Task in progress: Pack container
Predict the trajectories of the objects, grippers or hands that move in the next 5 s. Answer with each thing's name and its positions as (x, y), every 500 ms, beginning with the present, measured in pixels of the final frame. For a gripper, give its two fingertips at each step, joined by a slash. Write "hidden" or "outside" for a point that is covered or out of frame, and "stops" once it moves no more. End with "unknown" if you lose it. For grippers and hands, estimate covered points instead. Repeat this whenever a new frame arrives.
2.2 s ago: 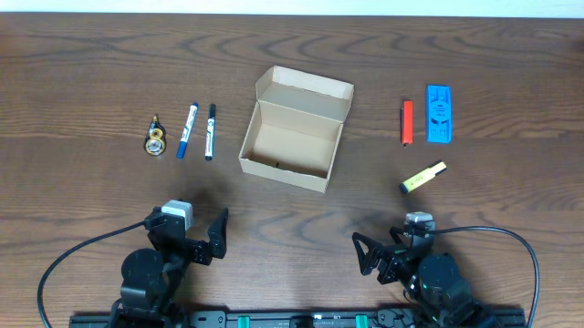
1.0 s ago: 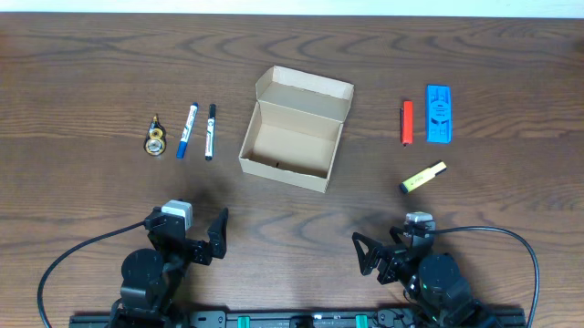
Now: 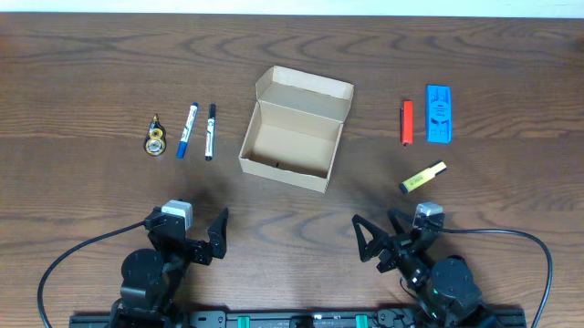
robot's right gripper: (356, 217)/(389, 210) (371, 185)/(412, 185) (339, 137)/(378, 137) (330, 147)/(358, 150) (341, 149)/(355, 150) (332, 147)/(365, 144) (354, 83)/(407, 75) (410, 86)/(463, 88) (441, 91)/(484, 103) (426, 109)/(465, 120) (425, 114)/(459, 124)

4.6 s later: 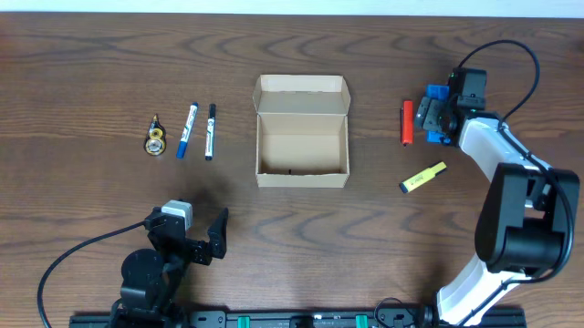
blue whiteboard eraser: (439, 114) (439, 114) (440, 112) (444, 101) (397, 100) (317, 105) (299, 122) (296, 141) (290, 157) (291, 163) (292, 165)
robot's right gripper: (425, 112)/(462, 122) (425, 115)/(458, 124) (430, 116)/(451, 122) (430, 114)/(450, 119) (414, 46)/(439, 45) (303, 110)/(319, 93) (299, 149)/(306, 130) (300, 158)/(306, 139) (295, 168)/(299, 149) (292, 174)/(298, 145) (313, 116)/(339, 96)

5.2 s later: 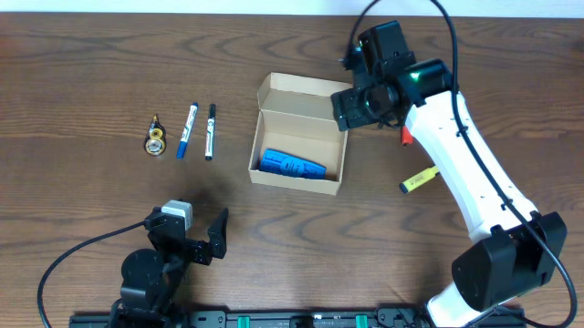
robot's right gripper: (337, 116)/(372, 110) (339, 131)/(364, 134) (338, 132)/(355, 133) (338, 133)/(349, 133) (339, 130)/(346, 129) (330, 129)/(354, 124) (396, 52)/(437, 55) (395, 99)/(428, 105) (391, 115)/(417, 120) (391, 119)/(411, 124) (401, 121)/(408, 122)

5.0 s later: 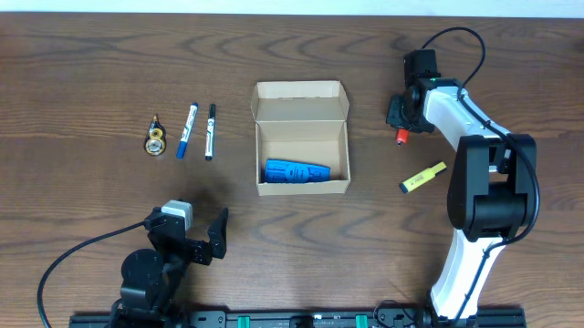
red stapler: (404, 122) (410, 94) (364, 81) (308, 127) (297, 139) (292, 142) (291, 147) stops
robot's right gripper: (401, 121)/(408, 122) (404, 101)/(411, 103) (330, 83)/(336, 77) (287, 146)/(286, 139) (284, 148)/(283, 141) (283, 145)/(282, 138) (283, 149)/(283, 135) (281, 144)/(282, 128) (333, 104)/(347, 85) (398, 94)/(447, 96) (408, 138)/(445, 163)

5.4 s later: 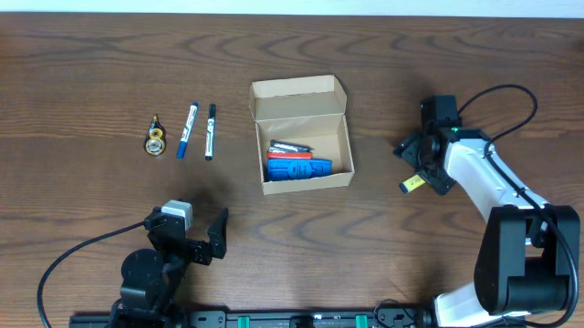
yellow highlighter: (423, 177) (422, 175) (421, 173) (417, 142) (358, 114) (331, 132) (337, 143) (339, 153) stops
robot's right gripper: (407, 154)/(436, 181) (410, 166)/(428, 184) (417, 171)/(424, 179) (413, 152)/(416, 154) (351, 104)/(354, 104) (326, 134)/(330, 133) (337, 143)/(341, 143) (330, 142)/(348, 142) (339, 123)/(357, 123) (374, 151)/(374, 151) (360, 162)/(360, 162)

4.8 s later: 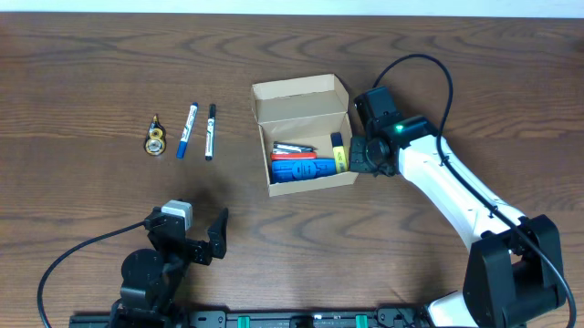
robot's left gripper: (184, 201)/(226, 210) (184, 201)/(226, 210) (184, 199)/(226, 208) (164, 190)/(212, 199) (139, 143)/(195, 155) (117, 125)/(175, 133) (107, 116)/(159, 119) (126, 122)/(169, 126) (132, 134)/(172, 135) (142, 140)/(173, 141) (147, 139)/(171, 140)
robot's right gripper: (365, 161)/(365, 161) (356, 163)/(356, 163) (367, 135)/(367, 135) (376, 153)/(376, 153) (377, 172)/(394, 167) (370, 185)/(420, 168) stops

